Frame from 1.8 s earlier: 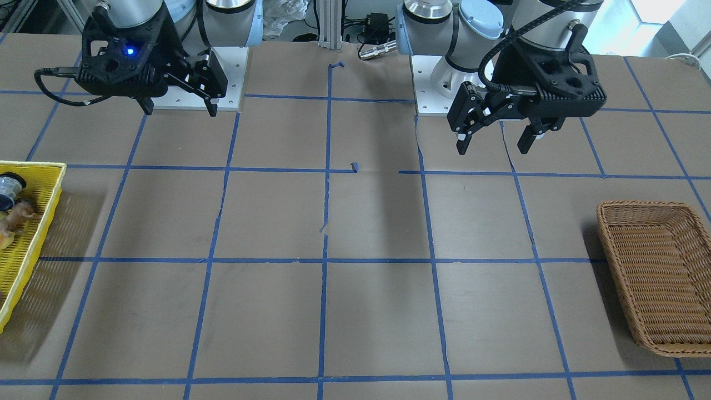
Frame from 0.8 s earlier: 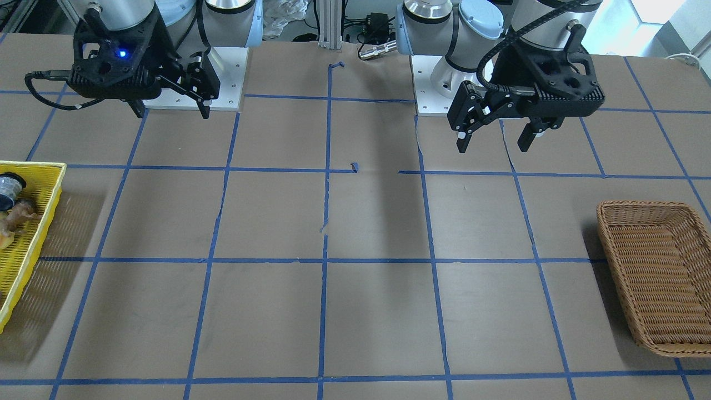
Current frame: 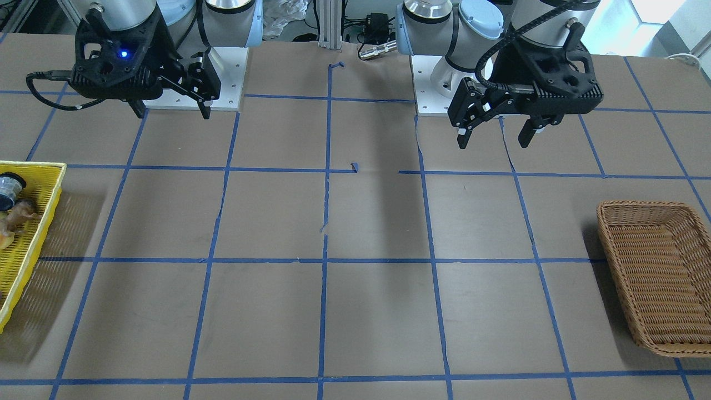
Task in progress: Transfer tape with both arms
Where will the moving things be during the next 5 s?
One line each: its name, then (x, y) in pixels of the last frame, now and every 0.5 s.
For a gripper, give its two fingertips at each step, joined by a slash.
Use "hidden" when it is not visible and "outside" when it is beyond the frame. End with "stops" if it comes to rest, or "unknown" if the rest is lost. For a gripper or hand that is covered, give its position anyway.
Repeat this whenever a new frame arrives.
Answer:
yellow tape roll: hidden hidden hidden hidden hidden hidden hidden hidden hidden (94, 242) (194, 236)
robot's right gripper: (205, 116)/(145, 115) (167, 118)/(105, 127) (14, 160)/outside outside outside outside outside outside outside (77, 233)/(64, 231) (263, 233)/(253, 230)

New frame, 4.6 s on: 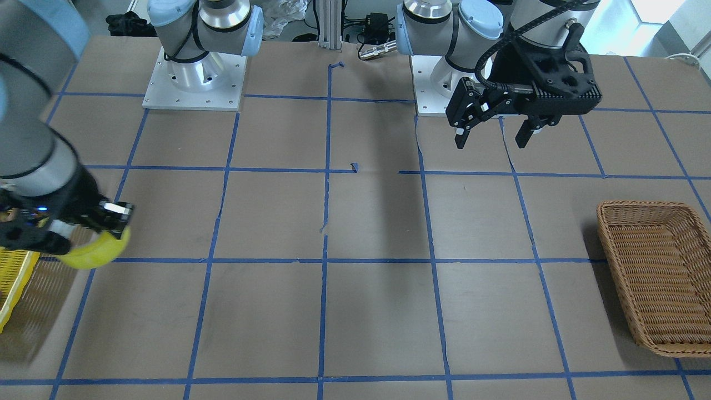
yellow tape roll: (94, 242) (216, 234) (302, 227) (314, 222) (324, 217) (324, 216) (324, 216) (324, 216) (323, 216) (320, 216) (326, 221)
robot's left gripper: (515, 144)/(460, 145) (516, 144)/(461, 144) (516, 143)/(461, 144) (516, 143)/(461, 144) (516, 144)/(461, 145) (510, 148)/(456, 148) (452, 164)/(400, 160) (394, 204)/(351, 198) (361, 214)/(324, 209) (354, 218)/(326, 215) (349, 220)/(340, 219)
robot's right gripper: (118, 234)/(105, 232) (283, 232)/(273, 229) (330, 232)/(322, 229) (346, 223)/(338, 220) (354, 222)/(330, 212) (320, 228)/(277, 216) (220, 191)/(168, 182) (185, 136)/(127, 127) (192, 129)/(133, 125) (195, 134)/(137, 134) (196, 134)/(138, 135)

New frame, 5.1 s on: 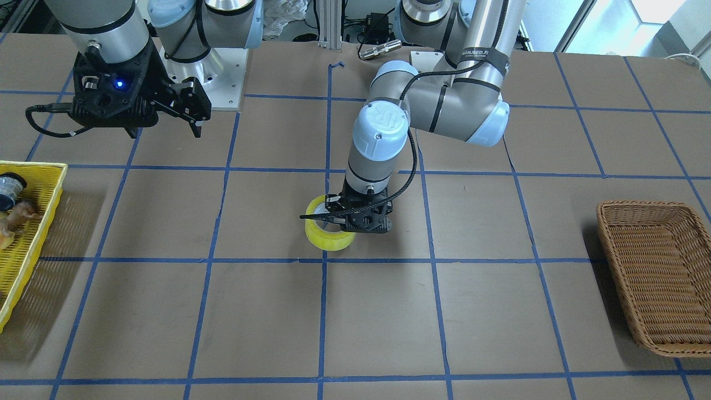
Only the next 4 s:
yellow tape roll: (330, 223) (448, 230) (566, 236) (646, 243) (665, 257) (659, 269) stops
robot's left gripper: (359, 224)/(349, 223) (448, 237)/(438, 237) (584, 245)/(574, 243) (684, 246)/(674, 243) (693, 268)/(682, 265) (694, 277)/(676, 272) (664, 268)/(628, 255) (541, 218)/(498, 213) (488, 153)/(437, 151)

